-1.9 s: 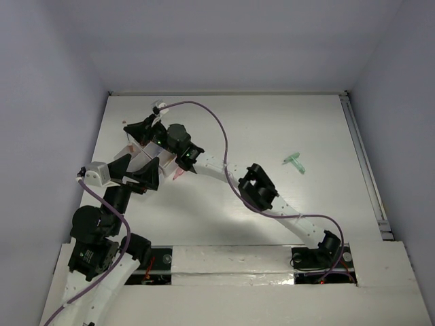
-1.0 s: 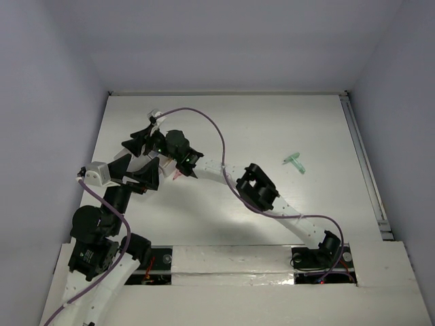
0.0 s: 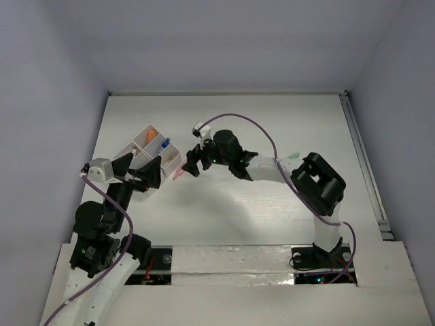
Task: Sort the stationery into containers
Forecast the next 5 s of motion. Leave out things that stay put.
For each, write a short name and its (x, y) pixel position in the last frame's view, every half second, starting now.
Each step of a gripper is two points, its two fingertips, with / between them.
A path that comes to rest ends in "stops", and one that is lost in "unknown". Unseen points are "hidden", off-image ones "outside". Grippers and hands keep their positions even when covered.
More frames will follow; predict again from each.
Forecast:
pink highlighter: (180, 170) (180, 170) (179, 170) (177, 170) (179, 170) (179, 170) (179, 172) (188, 169) (209, 179) (219, 185) (219, 185)
robot's left gripper: (132, 152)/(160, 155) (133, 151)/(161, 154) (134, 151)/(161, 154) (134, 150)/(162, 153) (137, 150)/(163, 153) (137, 150)/(164, 153) (137, 150)/(164, 153) (137, 150)/(164, 153) (137, 150)/(164, 153) (138, 150)/(165, 154) (142, 150)/(168, 154)
robot's right gripper: (182, 167)/(193, 154) (180, 166)/(192, 154) (180, 169)/(190, 157) (191, 166)/(193, 164) (200, 175)/(207, 167) (178, 171)/(190, 159) (171, 174)/(183, 161) (182, 167)/(197, 156) (208, 175)/(224, 169) (220, 185)/(233, 180) (222, 202)/(222, 202)

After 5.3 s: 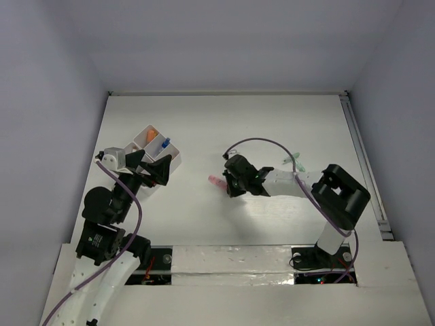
pink highlighter: (221, 183) (222, 181) (224, 181) (225, 181) (226, 182) (226, 172) (222, 162) (215, 162) (211, 164) stops
robot's left gripper: (144, 149)/(170, 154) (145, 149)/(171, 154) (145, 149)/(171, 154) (145, 149)/(171, 154) (146, 149)/(171, 154) (146, 149)/(171, 154) (159, 149)/(180, 154) (187, 166)/(198, 167) (209, 173)/(217, 175) (213, 175)/(219, 176) (208, 172)/(213, 172)
robot's right gripper: (229, 191)/(229, 191) (224, 186)/(228, 184) (212, 191)/(220, 186) (203, 180)/(211, 169) (209, 184)/(214, 175) (214, 178)/(216, 175) (213, 145)/(216, 141) (205, 151)/(207, 149) (200, 151)/(203, 149) stops

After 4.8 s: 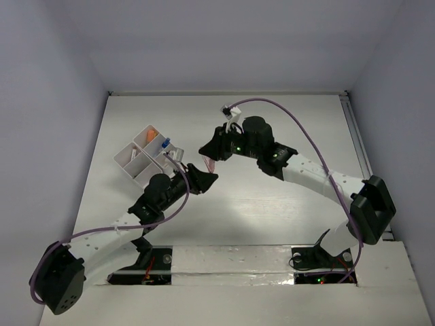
pink highlighter: (209, 164) (215, 168) (216, 163) (217, 159) (216, 159) (215, 163) (215, 165) stops
robot's left gripper: (211, 173)/(217, 174) (202, 169)/(208, 169) (200, 169)/(206, 169) (199, 172)/(208, 176) (204, 174)/(216, 180) (201, 168)/(214, 174) (207, 170)/(219, 177) (208, 170)/(215, 174) (212, 173)/(215, 175) (211, 177)/(214, 179) (207, 175)/(210, 176)
robot's right gripper: (199, 150)/(202, 149) (205, 152)/(207, 151) (207, 149)/(210, 148) (209, 141)/(212, 140) (207, 141)/(209, 141) (207, 147)/(209, 148) (207, 146)/(208, 147) (208, 149)/(210, 150) (208, 146)/(209, 148) (211, 152)/(213, 153) (228, 151)/(229, 153)

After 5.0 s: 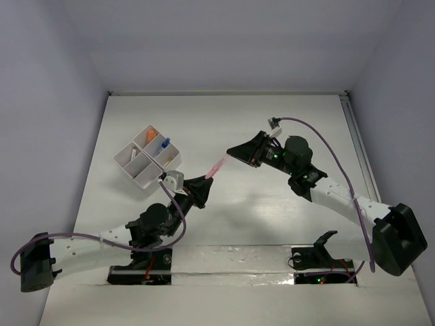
pink highlighter: (217, 167) (220, 169) (221, 170) (219, 169) (216, 166) (212, 162) (211, 162) hidden (181, 161) (154, 166) (156, 169)
robot's left gripper: (207, 175)/(210, 176) (212, 175)/(215, 177) (215, 177)/(218, 178) (214, 173)/(217, 174) (211, 170)/(215, 171) (209, 164)/(213, 166) (209, 165)/(213, 166) (175, 154)/(195, 159) (149, 149)/(168, 152) (122, 156)/(139, 157) (135, 155)/(158, 156)
robot's right gripper: (227, 151)/(228, 152) (232, 154)/(233, 155) (229, 157)/(231, 158) (224, 158)/(226, 159) (220, 156)/(222, 157) (211, 150)/(213, 151) (211, 151)/(213, 152) (202, 157)/(205, 157) (174, 154)/(177, 153) (148, 153)/(151, 151) (147, 157)/(149, 155)

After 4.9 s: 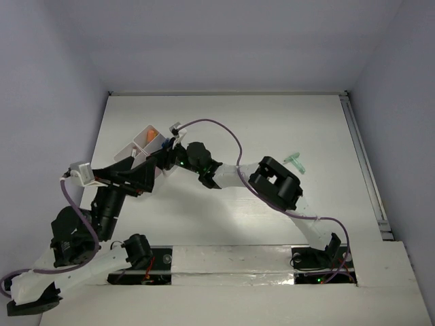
pink highlighter: (156, 169) hidden hidden (148, 179) stops
green highlighter: (295, 162) (295, 162) hidden hidden (295, 162) (295, 162) (295, 162) (294, 161) (293, 161) (296, 160) (264, 155)
robot's left gripper: (132, 156)/(155, 157) (136, 152)/(161, 153) (145, 148)/(170, 152) (203, 163)/(222, 173) (210, 164)/(226, 176) (210, 165)/(225, 178) (211, 164)/(226, 177) (212, 164)/(227, 176) (212, 164)/(228, 176) (210, 162)/(227, 173) (209, 157)/(227, 163)
robot's right gripper: (147, 157)/(149, 155) (144, 163)/(149, 158) (174, 153)/(178, 150) (265, 148)/(271, 150) (304, 161)/(318, 170) (294, 167)/(305, 175) (294, 163)/(305, 170) (294, 166)/(300, 169) (291, 165)/(295, 168) (292, 168)/(293, 168) (262, 164)/(263, 164)

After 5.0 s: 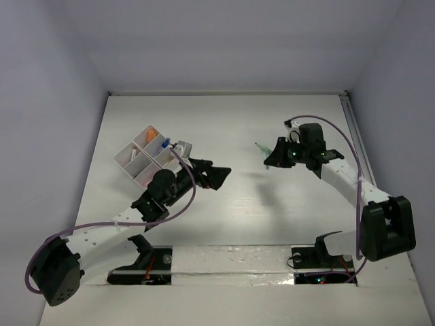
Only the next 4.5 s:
green highlighter: (265, 154) (245, 173) (235, 175) (229, 161) (226, 165) (223, 168) (229, 187) (232, 202) (213, 208) (218, 216)
robot's left gripper: (212, 161)/(230, 168) (208, 153)/(220, 153) (219, 168)/(222, 164) (222, 171)/(225, 170) (217, 155)/(222, 159) (207, 162)/(213, 164) (204, 168)/(211, 169) (210, 177)/(217, 179) (195, 168)/(203, 168) (195, 172)/(203, 172)
robot's right gripper: (265, 162)/(266, 163) (248, 181)/(248, 181) (240, 182)/(240, 182) (231, 167)/(231, 167) (227, 172)/(227, 172) (225, 176)/(225, 176) (228, 195)/(228, 196) (240, 206)/(240, 206) (210, 212)/(210, 212) (224, 224)/(225, 224)

